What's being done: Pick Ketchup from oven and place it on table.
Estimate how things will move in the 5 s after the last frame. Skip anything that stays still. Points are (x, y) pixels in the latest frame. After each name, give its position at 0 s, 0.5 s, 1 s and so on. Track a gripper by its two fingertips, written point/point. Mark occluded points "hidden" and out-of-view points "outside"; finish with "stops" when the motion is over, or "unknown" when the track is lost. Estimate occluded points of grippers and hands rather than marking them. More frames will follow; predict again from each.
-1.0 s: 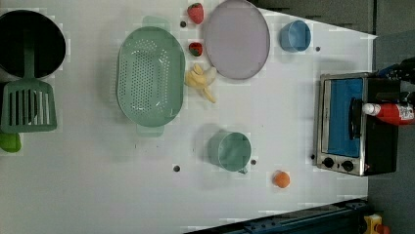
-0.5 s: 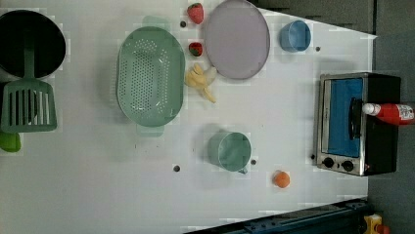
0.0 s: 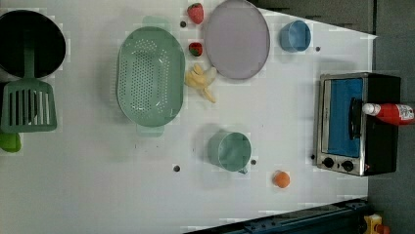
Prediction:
red ketchup bottle: (392, 113) (392, 113) (392, 113) (391, 114) (389, 116) (390, 116) (399, 109) (411, 99) (407, 80) (361, 89) (306, 114)
black robot gripper: outside outside outside outside outside (398, 105)/(398, 131) (402, 104)/(402, 127) outside outside (354, 68)/(374, 97) (297, 97)/(319, 116)

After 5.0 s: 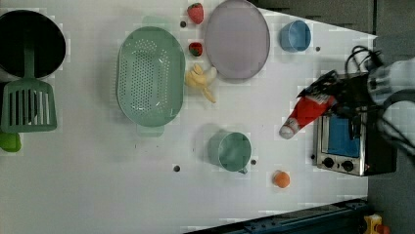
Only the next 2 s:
red ketchup bottle: (307, 112) (287, 126) (274, 124) (272, 122) (272, 122)
black robot gripper: (299, 96)/(320, 115) (280, 112)/(300, 129) (269, 111)/(286, 130) (289, 104)/(304, 128) (358, 78)/(367, 116)

